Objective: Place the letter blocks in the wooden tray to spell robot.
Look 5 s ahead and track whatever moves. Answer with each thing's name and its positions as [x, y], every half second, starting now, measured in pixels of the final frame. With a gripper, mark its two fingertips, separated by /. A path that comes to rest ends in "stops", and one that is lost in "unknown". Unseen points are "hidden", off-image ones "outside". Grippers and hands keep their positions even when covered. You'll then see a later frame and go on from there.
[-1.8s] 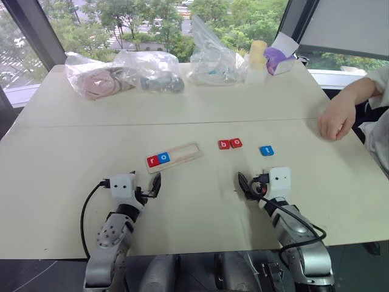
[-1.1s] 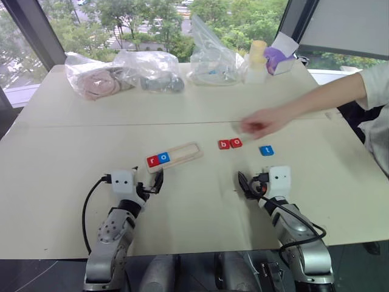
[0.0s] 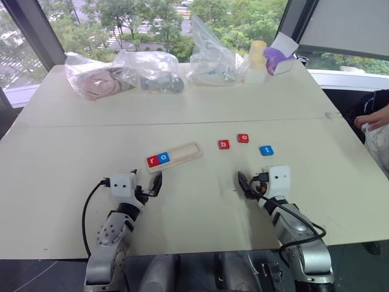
wooden tray: [174, 157] [174, 157] [174, 156] [174, 155] [176, 156] [185, 169] [199, 186] [201, 192] stops
red letter r block: [153, 161] [153, 161] [152, 160] [153, 159] [155, 159] [164, 170] [177, 185] [178, 191] [175, 191] stops
blue letter o block: [163, 158] [163, 158] [163, 157] [164, 156] [166, 156] [176, 168] [190, 184] [192, 189] [189, 190] stops
red letter b block: [224, 144] [224, 144] [224, 143] [225, 143] [225, 143] [226, 143] [225, 143] [220, 142] [216, 142] [214, 142] [220, 147]
blue letter t block: [266, 150] [266, 150] hidden hidden hidden hidden hidden hidden [258, 146] stops
left gripper: [161, 172]/[136, 169] [158, 172]/[140, 155] [156, 171]/[148, 151] [158, 172]/[153, 150] [160, 172]/[155, 152] [167, 183]/[164, 162] [179, 199]/[178, 176] [177, 207]/[176, 181] [159, 205]/[153, 180] [153, 200]/[143, 176] [156, 196]/[145, 172]
right gripper: [239, 171]/[264, 169] [230, 172]/[248, 156] [222, 180]/[235, 155] [219, 182]/[230, 155] [219, 181]/[231, 155] [219, 181]/[231, 155] [219, 181]/[232, 155] [216, 169]/[231, 147] [210, 153]/[222, 139] [203, 146]/[210, 136] [210, 149]/[215, 139]

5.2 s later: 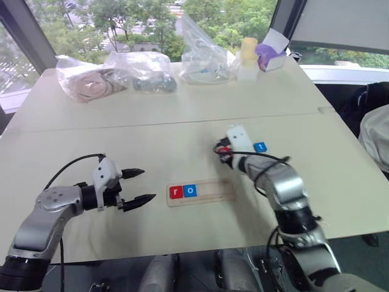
red letter b block: [224, 150] [250, 184] [251, 186] [252, 186] [227, 177] [206, 189] [205, 190] [207, 195] stops
left gripper: [156, 195]/[145, 171] [163, 193]/[153, 169] [164, 192]/[154, 168] [167, 193]/[156, 169] [168, 195]/[157, 170] [170, 197]/[160, 171] [170, 199]/[160, 173] [170, 201]/[159, 175] [170, 201]/[159, 175] [171, 199]/[161, 174] [174, 198]/[163, 173]
right gripper: [216, 151]/[221, 142] [243, 186]/[248, 176] [248, 182]/[257, 158] [250, 195]/[250, 176] [228, 184]/[227, 170] [206, 195]/[205, 181] [204, 196]/[204, 182] [209, 184]/[208, 161] [227, 140]/[234, 129] [225, 140]/[230, 129] [226, 141]/[230, 130]

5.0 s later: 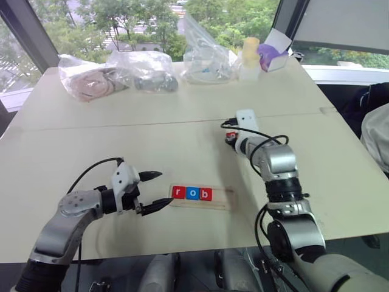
red letter o block: [232, 136] [243, 155] [254, 174] [260, 185] [250, 185] [225, 190] [221, 196] [222, 193] [224, 191] stops
right gripper: [226, 141]/[230, 130] [239, 162]/[243, 146] [252, 183]/[255, 162] [260, 196]/[262, 173] [250, 192]/[251, 178] [224, 197]/[226, 183] [220, 204]/[223, 189] [221, 207]/[224, 186] [222, 210]/[225, 183] [222, 203]/[226, 177] [228, 194]/[231, 168]

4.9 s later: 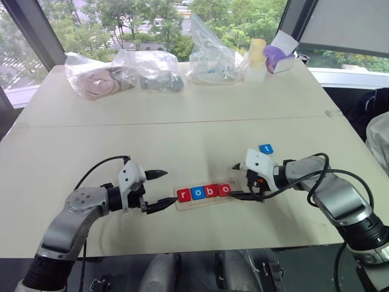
blue letter t block: [266, 149] [266, 149] [266, 149] [266, 149] [266, 149] [262, 154] [257, 179] [256, 183] [255, 184] [247, 183] [240, 184]
left gripper: [178, 198]/[168, 173] [178, 198]/[168, 173] [179, 196]/[169, 171] [180, 193]/[170, 168] [182, 192]/[172, 167] [184, 195]/[174, 170] [183, 197]/[174, 171] [186, 194]/[177, 167] [185, 194]/[175, 169] [183, 195]/[173, 170] [182, 197]/[172, 172]
right gripper: [228, 194]/[232, 169] [229, 194]/[231, 167] [236, 177]/[242, 156] [242, 160]/[253, 145] [252, 151]/[261, 140] [256, 157]/[262, 149] [252, 184]/[257, 172] [254, 196]/[259, 173] [257, 195]/[257, 170] [249, 191]/[248, 175] [242, 191]/[240, 177]

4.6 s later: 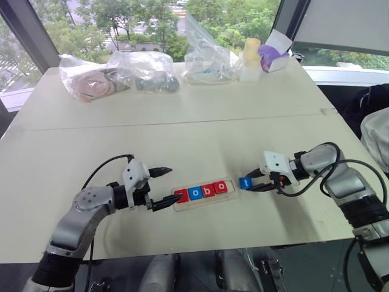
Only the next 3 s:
blue letter t block: [246, 183] [239, 184] [232, 186] [227, 187] stops
left gripper: [183, 195]/[173, 170] [182, 198]/[171, 173] [180, 201]/[170, 175] [180, 203]/[170, 176] [186, 193]/[175, 168] stops
right gripper: [247, 190]/[246, 176] [240, 191]/[239, 177] [234, 192]/[232, 178] [229, 193]/[227, 179] [227, 195]/[222, 170] [228, 191]/[223, 164] [227, 190]/[222, 164]

